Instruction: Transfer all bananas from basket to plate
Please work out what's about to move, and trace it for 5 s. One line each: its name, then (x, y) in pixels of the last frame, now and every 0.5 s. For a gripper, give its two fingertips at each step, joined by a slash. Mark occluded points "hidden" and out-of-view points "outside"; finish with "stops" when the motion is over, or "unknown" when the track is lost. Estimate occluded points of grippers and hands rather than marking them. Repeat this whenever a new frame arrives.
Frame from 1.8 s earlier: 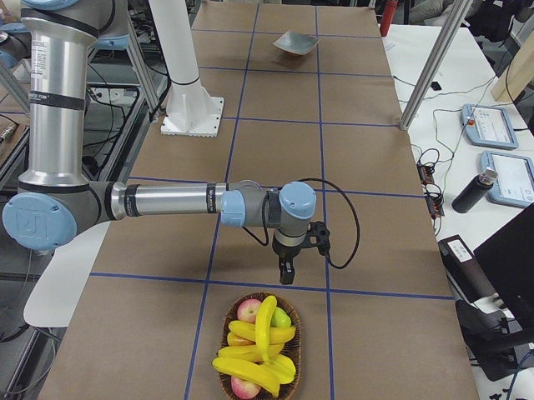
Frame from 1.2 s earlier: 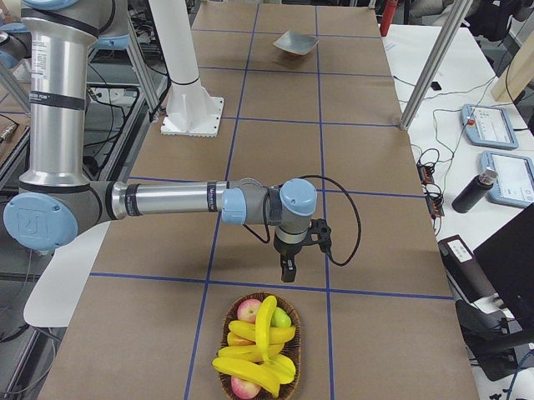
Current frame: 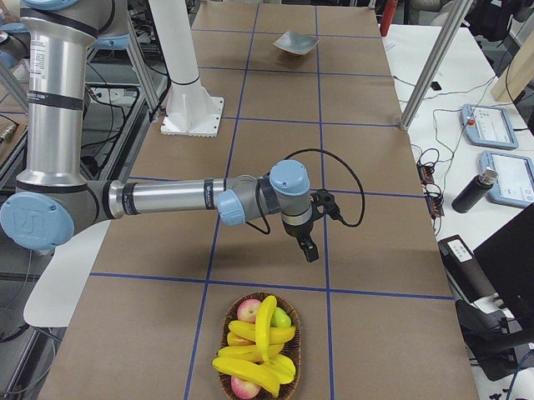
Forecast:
yellow banana: (264, 327) (264, 327) (264, 327) (265, 329) (266, 332) (292, 305) (321, 275) (336, 229) (334, 164) (330, 123) (325, 102)
robot's left gripper: outside/(286, 0) outside/(286, 0) outside/(287, 0) outside/(287, 0) outside/(286, 0) outside/(286, 1) outside/(291, 0) outside outside (327, 4)/(325, 9) (326, 33)/(331, 33)
robot's right gripper: (297, 233)/(311, 257) (280, 260)/(304, 276) (265, 295)/(293, 306) (252, 311)/(276, 322) (263, 314)/(276, 319) (276, 306)/(290, 311) (319, 272)/(332, 279) (345, 209)/(356, 216) (339, 143)/(346, 150) (326, 102)/(331, 108) (321, 83)/(326, 87)

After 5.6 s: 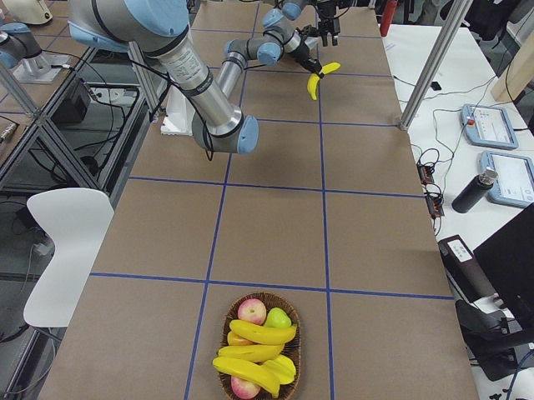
yellow banana: (318, 78) (313, 68) (311, 66) (310, 64) (310, 63) (311, 61) (313, 48) (308, 41) (301, 37) stops
robot's left gripper: (325, 48)/(334, 47) (324, 52)/(333, 51) (321, 55)/(329, 54) (322, 57)/(328, 56) (323, 58)/(327, 57) (323, 56)/(327, 56) (323, 47)/(326, 46) (317, 35)/(319, 34) (311, 32)/(312, 31) stops
robot's right gripper: (316, 74)/(322, 75) (311, 66)/(316, 67) (310, 62)/(315, 64) (310, 60)/(316, 62) (310, 56)/(315, 58) (310, 60)/(321, 68) (326, 86)/(338, 96) (343, 111)/(358, 122) (349, 124)/(366, 136) stops

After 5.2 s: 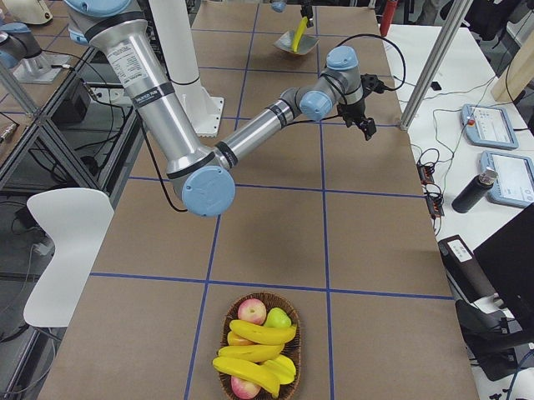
yellow banana: (262, 333) (262, 333) (262, 333) (262, 333) (262, 333) (262, 333) (262, 333) (262, 333) (262, 333) (261, 334) (273, 326)
robot's left gripper: (308, 30)/(311, 29) (309, 30)/(311, 29) (314, 23)/(317, 21) (316, 20)/(318, 17) stops
robot's right gripper: (350, 126)/(368, 138) (351, 126)/(369, 138) (356, 137)/(375, 151) (344, 190)/(364, 208) (318, 262)/(340, 285) (285, 303)/(305, 328) (265, 319)/(281, 348) (264, 322)/(278, 351) (267, 321)/(279, 349) (271, 330)/(279, 348) (279, 326)/(286, 339)

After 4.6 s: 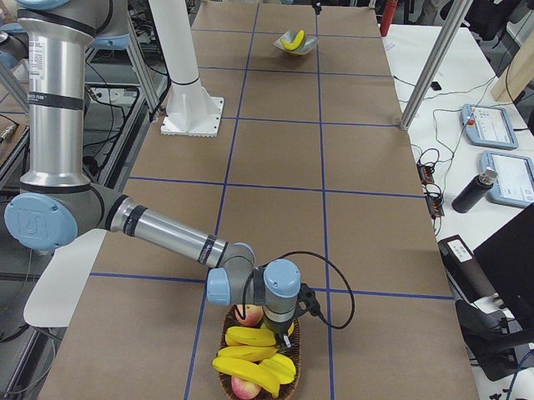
yellow banana: (260, 335) (278, 322) (295, 310) (308, 263) (318, 185) (328, 108) (325, 79) (320, 60) (316, 48) stops
robot's left gripper: (317, 17)/(319, 14) (317, 17)/(319, 14) (316, 18)/(318, 15) (316, 18)/(318, 15) (317, 18)/(319, 15) (322, 19)/(323, 15) (325, 33)/(323, 28) (314, 51)/(310, 45) (307, 53)/(302, 45) (305, 54)/(301, 48) (304, 54)/(301, 51)
robot's right gripper: (274, 331)/(280, 344) (282, 324)/(289, 336) (305, 307)/(314, 319) (344, 253)/(352, 263) (351, 166)/(356, 174) (336, 104)/(338, 111) (329, 68)/(330, 76) (321, 53)/(322, 61) (318, 49)/(320, 57) (317, 45)/(319, 54) (317, 40)/(319, 53)

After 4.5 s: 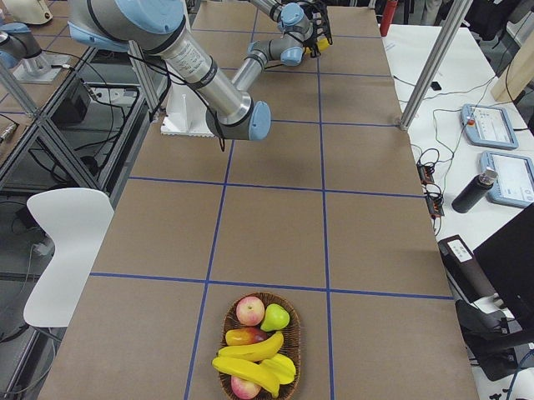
yellow banana: (315, 46) (315, 49) (315, 41) (314, 31) (311, 31) (307, 35) (300, 37) (294, 39) stops
robot's left gripper: (305, 54)/(301, 49) (304, 54)/(301, 51) (304, 52)/(302, 50) (309, 35)/(306, 34) (308, 38)/(302, 38) (308, 40)/(301, 41) (312, 38)/(299, 40) (317, 30)/(304, 33) (323, 27)/(312, 29) stops
robot's right gripper: (317, 45)/(319, 54) (317, 40)/(319, 53) (318, 53)/(321, 72) (326, 85)/(330, 103) (330, 116)/(338, 133) (331, 141)/(341, 159) (331, 145)/(342, 163) (331, 152)/(342, 171) (322, 182)/(336, 202) (307, 235)/(323, 259) (285, 307)/(299, 339)

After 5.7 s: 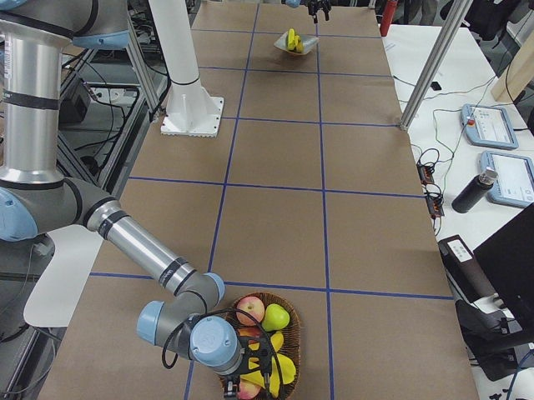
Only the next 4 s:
large yellow banana: (249, 373) (249, 373) (249, 374) (248, 376) (246, 378) (276, 362) (309, 345) (342, 327) (365, 247)
robot's right gripper: (239, 350)/(239, 386) (237, 358)/(235, 386) (239, 358)/(236, 387) (238, 360)/(235, 388) (237, 364)/(234, 388) (247, 366)/(246, 382) (271, 366)/(272, 383) (323, 330)/(327, 345) (354, 244)/(358, 254)

